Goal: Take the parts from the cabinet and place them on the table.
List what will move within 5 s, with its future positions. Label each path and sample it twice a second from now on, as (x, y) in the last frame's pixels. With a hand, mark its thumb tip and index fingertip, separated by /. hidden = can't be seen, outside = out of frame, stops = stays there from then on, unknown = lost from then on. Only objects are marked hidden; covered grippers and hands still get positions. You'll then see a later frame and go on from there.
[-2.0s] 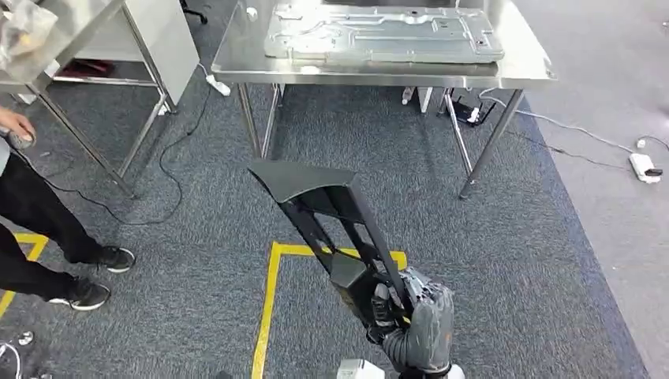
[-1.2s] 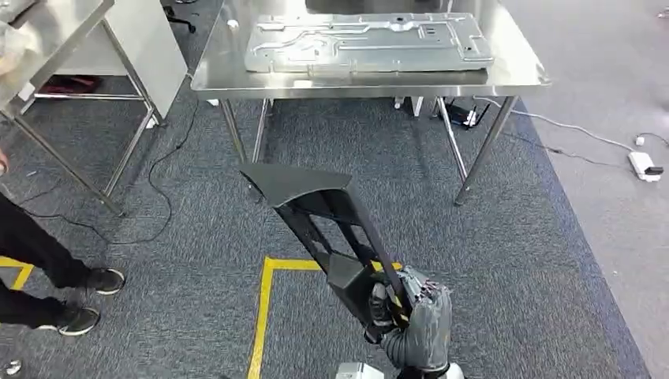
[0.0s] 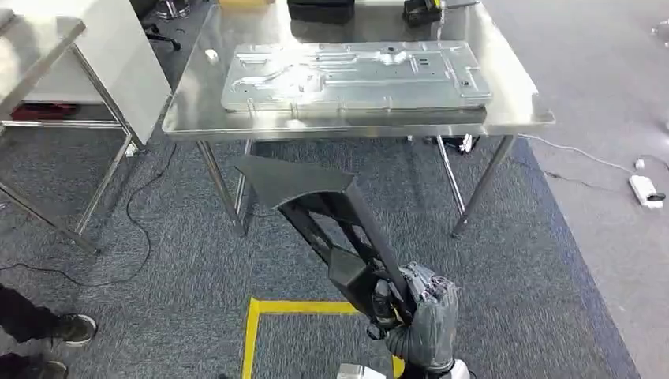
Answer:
black plastic license plate holder: (341, 245) (343, 246) (342, 242) (342, 235) (341, 220) (341, 215) (332, 204) (329, 191) (329, 172) (332, 156) (340, 142)
right robot hand: (380, 282)/(398, 269) (384, 283)/(401, 271) (385, 278)/(402, 266) (386, 272)/(403, 259) (387, 260)/(404, 246) (388, 253)/(405, 240) (379, 245)/(396, 230) (379, 232)/(395, 218) (379, 217)/(396, 203) (380, 204)/(399, 189) (384, 192)/(406, 177)

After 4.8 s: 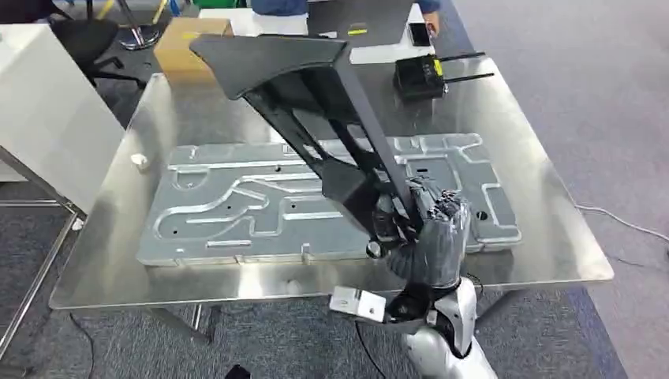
black plastic license plate holder: (339, 148) (343, 133) (344, 97) (337, 103) (310, 125) (315, 158) (324, 185) (330, 200) (333, 204) (341, 203) (346, 205)
right robot hand: (383, 198)/(403, 183) (386, 183)/(409, 166) (382, 152)/(402, 136) (368, 133)/(384, 115) (317, 142)/(312, 114) (306, 161)/(299, 138) (306, 185)/(300, 165) (304, 199)/(295, 174) (299, 208)/(285, 174) (333, 221)/(315, 189) (372, 264)/(346, 196)

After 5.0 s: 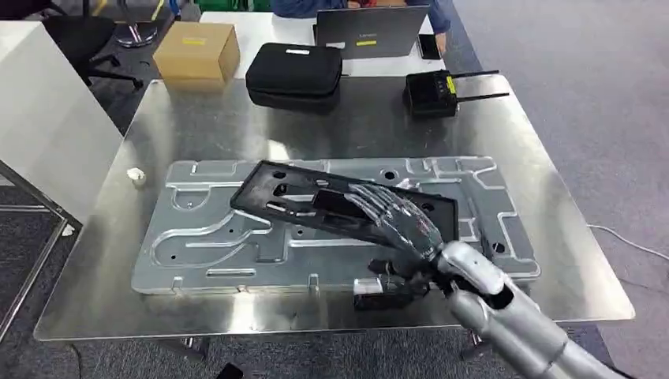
black plastic license plate holder: (346, 205) (339, 209) (331, 200) (333, 181) (328, 159) (322, 134) (329, 112) (324, 92) (320, 73) (324, 56) (325, 42)
right robot hand: (372, 264)/(346, 196) (379, 305)/(440, 221) (453, 312)/(495, 240) (485, 321)/(507, 245) (501, 327)/(510, 246) (502, 325)/(508, 246) (496, 322)/(501, 248) (490, 318)/(495, 250) (484, 314)/(490, 252) (482, 311)/(486, 253) (490, 312)/(489, 257)

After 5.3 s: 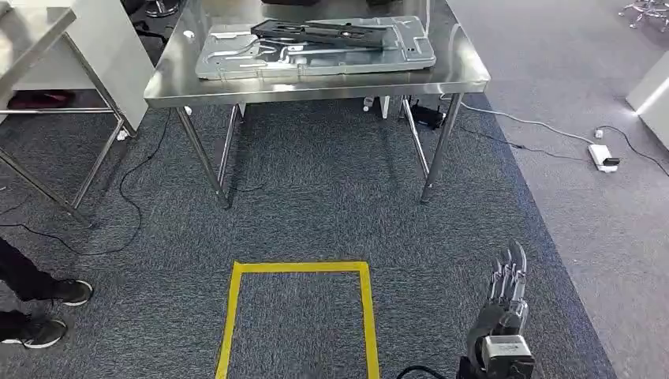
black plastic license plate holder: (319, 34) (331, 22) (326, 10) (318, 5) (304, 1) (280, 2) (247, 2) (190, 5) (134, 7) (65, 17) (13, 9)
right robot hand: (503, 314)/(498, 260) (517, 330)/(510, 287) (508, 335)/(505, 304) outside outside outside outside outside outside outside outside

